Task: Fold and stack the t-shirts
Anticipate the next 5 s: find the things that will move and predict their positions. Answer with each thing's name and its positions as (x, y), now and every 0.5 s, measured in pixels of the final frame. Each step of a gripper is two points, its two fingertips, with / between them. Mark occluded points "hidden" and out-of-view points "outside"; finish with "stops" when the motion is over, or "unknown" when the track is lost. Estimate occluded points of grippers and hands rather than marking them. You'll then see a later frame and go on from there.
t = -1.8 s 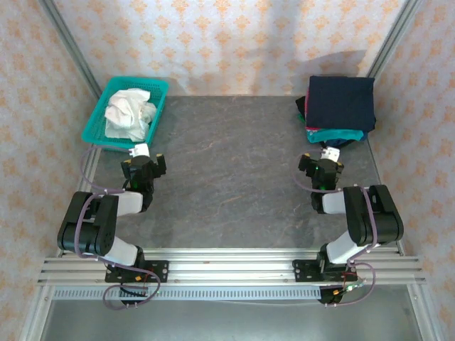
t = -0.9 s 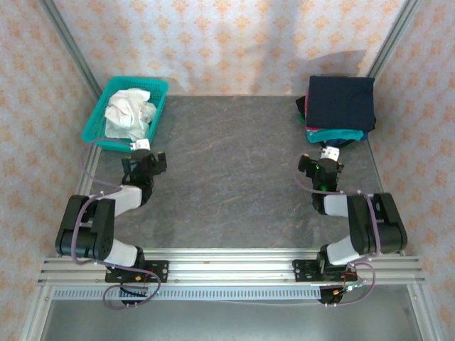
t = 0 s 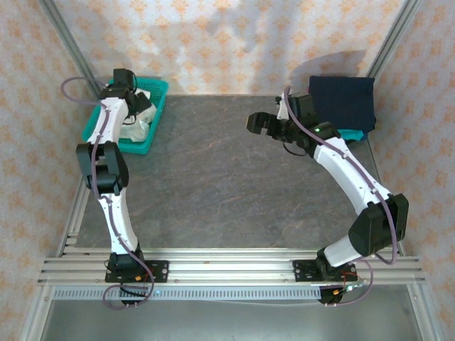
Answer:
white t-shirt with daisy print: (129, 114) (130, 115) (132, 94) (179, 109) (229, 126) (241, 119) (210, 102) (221, 112) (268, 128) (265, 153) (260, 161)
teal plastic basket: (126, 114) (126, 114) (127, 114) (129, 114) (132, 114) (143, 115) (147, 117) (145, 117) (144, 117) (144, 117) (143, 121)
robot's left gripper: (121, 118)/(142, 105) (141, 122)/(142, 122) (119, 49)/(120, 49) (178, 29)/(179, 28) (277, 75)/(277, 75) (267, 61)/(267, 61) (198, 23)/(198, 23) outside (268, 25)/(269, 25) (197, 119)/(220, 111) (182, 132)/(204, 123)
robot's right gripper: (250, 124)/(272, 129) (246, 125)/(268, 131) (250, 120)/(271, 128) (276, 110)/(297, 121) (298, 126)/(318, 139) (296, 129)/(315, 142) (292, 127)/(309, 141) (290, 126)/(307, 140) (292, 125)/(310, 139) (292, 133)/(311, 147) (289, 150)/(309, 163)

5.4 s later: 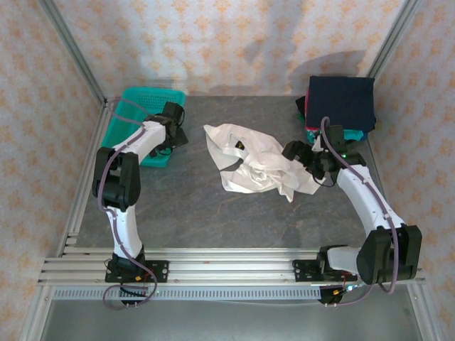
white t-shirt with daisy print: (260, 161) (260, 161) (260, 161) (260, 161) (257, 159) (233, 140) (219, 116) (232, 111) (271, 158) (279, 166) (279, 166)
robot's left gripper: (156, 150)/(178, 141) (183, 132)/(206, 124) (213, 149)/(228, 141) (221, 141)/(230, 134) (222, 136)/(222, 136) (201, 90)/(201, 90) (171, 19)/(171, 19) (206, 17)/(206, 17) (243, 93)/(263, 87) (197, 156)/(222, 149) (201, 188)/(219, 179)
robot's right gripper: (286, 153)/(306, 166) (256, 162)/(277, 165) (252, 165)/(270, 160) (258, 158)/(263, 157) (261, 141)/(261, 141) (255, 129)/(255, 129) (228, 88)/(228, 88) (293, 99)/(293, 99) (329, 145)/(331, 150) (315, 152)/(332, 167) (244, 197)/(262, 197)

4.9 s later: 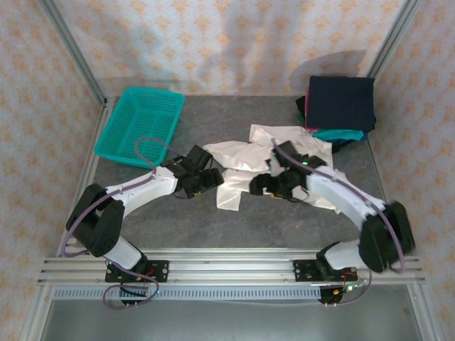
white t-shirt with daisy print: (279, 166) (279, 166) (275, 165) (274, 173) (278, 173) (279, 173) (277, 172) (274, 171) (267, 170) (258, 166) (251, 174)
robot's left gripper: (200, 190)/(218, 182) (184, 180)/(204, 169) (164, 189)/(186, 176) (179, 184)/(203, 176) (232, 199)/(255, 196) (244, 217)/(263, 215) (249, 217)/(256, 216) (220, 184)/(220, 184) (182, 165)/(182, 165) (169, 163)/(169, 163) (149, 135)/(149, 135)
robot's right gripper: (253, 192)/(272, 195) (235, 190)/(253, 188) (234, 180)/(234, 180) (273, 160)/(273, 160) (284, 183)/(291, 187) (299, 165)/(318, 177) (311, 187)/(330, 199) (307, 195)/(322, 209) (309, 192)/(327, 201) (317, 182)/(317, 183) (317, 160)/(317, 160)

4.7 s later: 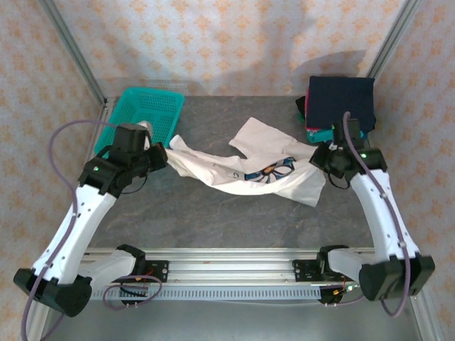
white t-shirt with daisy print: (255, 164) (248, 180) (247, 180) (245, 180) (247, 168) (250, 147) (253, 127) (253, 119) (256, 106) (268, 85) (268, 98)
robot's left gripper: (163, 154)/(163, 154) (149, 131)/(149, 131) (164, 146)/(164, 146) (167, 154)/(167, 154) (165, 156)/(165, 156) (163, 154)/(163, 154) (136, 75)/(136, 75) (123, 21)/(123, 21) (165, 8)/(165, 8) outside (186, 136)/(186, 136)
robot's right gripper: (318, 161)/(319, 161) (312, 152)/(313, 153) (291, 145)/(304, 154) (295, 213)/(305, 221) (293, 216)/(301, 222) (297, 201)/(297, 201) (353, 101)/(353, 101) (393, 35)/(393, 35) (364, 8)/(364, 8) outside (330, 173)/(330, 173)

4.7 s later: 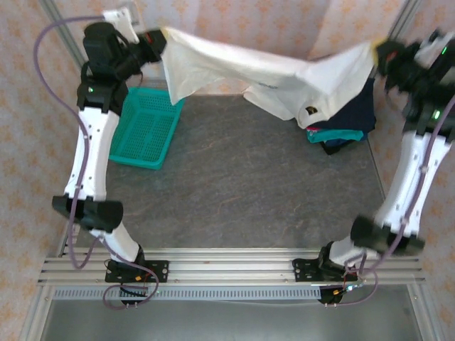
white t-shirt with daisy print: (274, 77) (264, 112) (254, 146) (252, 153) (252, 153) (252, 153) (252, 154) (250, 155) (250, 156) (247, 156) (243, 158)
teal plastic basket: (139, 127) (139, 127) (139, 127) (135, 119) (137, 114) stops
robot's left gripper: (163, 32)/(163, 32) (172, 194)/(179, 192) (160, 164)/(181, 156) (156, 164)/(171, 155) (150, 158)/(165, 147) (163, 191)/(179, 181) (168, 205)/(180, 196) (172, 202)/(183, 194) (178, 192)/(178, 192) (167, 187)/(167, 187) (159, 189)/(159, 189)
robot's right gripper: (373, 45)/(373, 45) (324, 211)/(326, 217) (326, 177)/(333, 196) (291, 167)/(303, 180) (280, 171)/(293, 183) (285, 166)/(301, 178) (302, 172)/(319, 186) (303, 185)/(319, 199) (306, 197)/(321, 211) (301, 225)/(313, 237) (295, 227)/(307, 238)

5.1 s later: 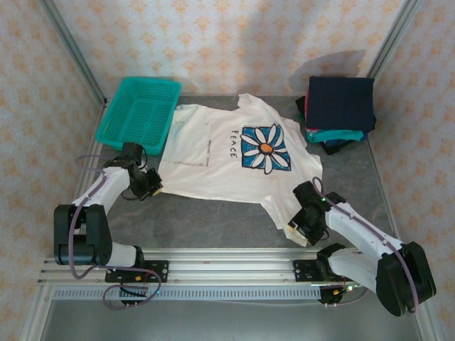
white t-shirt with daisy print: (242, 158) (241, 160) (240, 161) (242, 170) (240, 172) (239, 171) (238, 168) stops
robot's left gripper: (159, 189)/(159, 189) (159, 189)/(159, 189) (155, 186)/(155, 186) (150, 187)/(150, 187) (152, 175)/(152, 175) (161, 160)/(161, 160) (158, 154)/(158, 154) (159, 158)/(159, 158) (152, 159)/(168, 154) (153, 179)/(169, 172) (156, 185)/(168, 179)
robot's right gripper: (295, 228)/(307, 238) (299, 234)/(305, 240) (308, 222)/(308, 222) (327, 224)/(327, 224) (316, 204)/(316, 204) (308, 178)/(308, 178) (307, 169)/(307, 169) (305, 158)/(305, 158) (291, 146)/(300, 150) (305, 181)/(321, 194) (303, 197)/(316, 210)

